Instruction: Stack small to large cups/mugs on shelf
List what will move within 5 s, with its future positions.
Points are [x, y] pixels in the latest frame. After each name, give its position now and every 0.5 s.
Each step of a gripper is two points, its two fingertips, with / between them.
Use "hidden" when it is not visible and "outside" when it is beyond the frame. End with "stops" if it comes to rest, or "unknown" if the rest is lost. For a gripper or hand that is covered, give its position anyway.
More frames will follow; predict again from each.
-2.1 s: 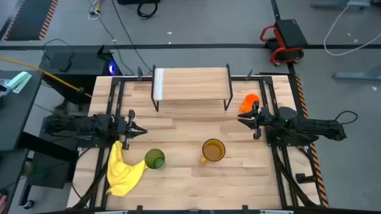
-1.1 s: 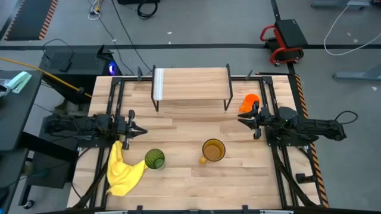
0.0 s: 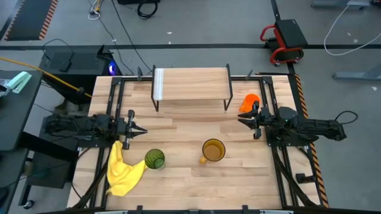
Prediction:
robot's left gripper: [148, 131]/[147, 132] [147, 128]/[147, 129] [143, 121]/[143, 122] [142, 115]/[142, 116] [142, 115]/[142, 116] [142, 115]/[142, 116] [142, 115]/[142, 116] [142, 115]/[142, 116] [136, 111]/[136, 111] [136, 108]/[136, 108] [141, 116]/[141, 116]
robot's right gripper: [238, 119]/[238, 115] [238, 119]/[238, 115] [238, 118]/[238, 115] [242, 112]/[241, 111] stops

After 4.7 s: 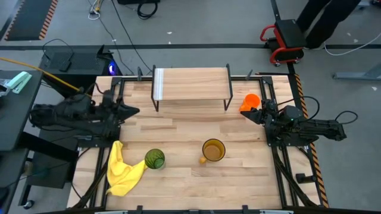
robot's left gripper: [141, 110]/[141, 111] [141, 121]/[141, 121] [140, 132]/[140, 132] [140, 142]/[140, 142] [143, 148]/[143, 148] [146, 148]/[146, 149] [146, 147]/[148, 149] [147, 147]/[148, 149] [149, 148]/[150, 150] [143, 151]/[146, 153] [148, 154]/[150, 156]
robot's right gripper: [242, 113]/[240, 112] [242, 114]/[240, 113] [241, 114]/[240, 114] [241, 115]/[240, 114] [241, 115]/[239, 115] [241, 115]/[239, 115] [255, 111]/[251, 111] [241, 126]/[238, 124] [228, 142]/[228, 140] [217, 149]/[218, 146] [215, 151]/[216, 148]

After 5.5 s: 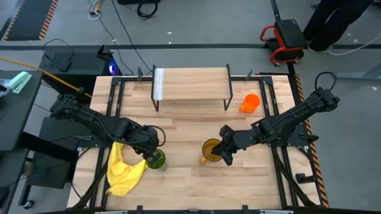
green translucent cup: [157, 160] [157, 160] [157, 161] [157, 161] [157, 161] [160, 160] [161, 150] [163, 124] [169, 98] [173, 82] [169, 73]
robot's left gripper: [150, 154]/[152, 156] [154, 153]/[156, 155] [151, 152]/[152, 153] [149, 152]/[152, 155] [152, 153]/[154, 155] [154, 152]/[154, 152] [157, 145]/[157, 145] [154, 117]/[154, 117] [162, 90]/[162, 90] [163, 73]/[163, 73] [159, 68]/[159, 68]
robot's right gripper: [211, 153]/[212, 150] [211, 153]/[212, 150] [210, 153]/[211, 150] [210, 153]/[211, 150] [210, 153]/[211, 150] [210, 153]/[211, 150] [210, 153]/[211, 150] [210, 153]/[211, 149] [207, 144]/[209, 142] [217, 136]/[219, 133] [220, 132]/[221, 130]

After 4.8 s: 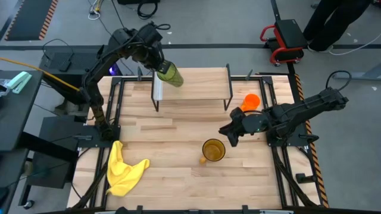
green translucent cup: [170, 74] [168, 71] [166, 81] [161, 78] [163, 79] [164, 80] [166, 78] [170, 76] [174, 74] stops
robot's left gripper: [160, 69]/[160, 69] [158, 67]/[159, 67] [156, 76]/[156, 76] [152, 73]/[152, 73] [154, 74]/[155, 74] [154, 74]/[155, 75] [153, 68]/[156, 69] [154, 67]/[156, 69] [144, 66]/[146, 66] stops
robot's right gripper: [219, 132]/[220, 130] [220, 132]/[221, 130] [221, 135]/[222, 133] [220, 131]/[221, 129] [219, 127]/[220, 126] [219, 127]/[220, 125] [219, 127]/[220, 125] [219, 126]/[220, 124] [214, 92]/[215, 91] [205, 74]/[206, 74] [191, 71]/[191, 71]

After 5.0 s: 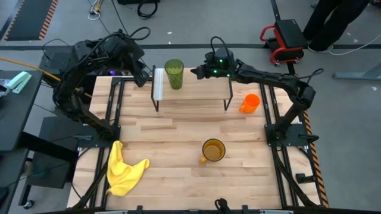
robot's left gripper: [144, 65]/[145, 66] [145, 65]/[145, 65] [145, 65]/[145, 65] [144, 65]/[145, 66] [146, 67]/[147, 68] [153, 81]/[153, 81] [161, 112]/[161, 113] [166, 125]/[166, 126] [173, 138]/[173, 138] [177, 146]/[178, 146] [177, 147]/[177, 148]
robot's right gripper: [191, 71]/[191, 71] [184, 70]/[184, 70] [180, 73]/[180, 73] [182, 75]/[182, 75] [200, 82]/[200, 81] [224, 103]/[225, 103] [248, 125]/[248, 124] [252, 145]/[253, 144] [241, 146]/[244, 144] [230, 145]/[233, 143] [223, 145]/[226, 142]

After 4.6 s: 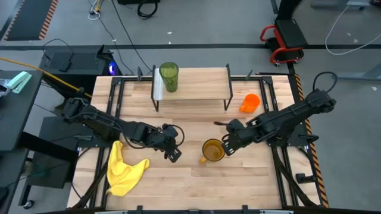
amber glass mug: [213, 151] [213, 151] [213, 151] [213, 151] [213, 149] [213, 144] [212, 143] [211, 142] [207, 139] [211, 133] [212, 114]
robot's right gripper: [228, 146]/[231, 144] [222, 143]/[225, 141] [221, 146]/[224, 143] [220, 147]/[223, 145] [219, 142]/[222, 140] [218, 136]/[220, 135] [218, 136]/[220, 135] [217, 134]/[218, 133] [212, 130]/[212, 130] [215, 123]/[215, 123] [216, 104]/[216, 103]

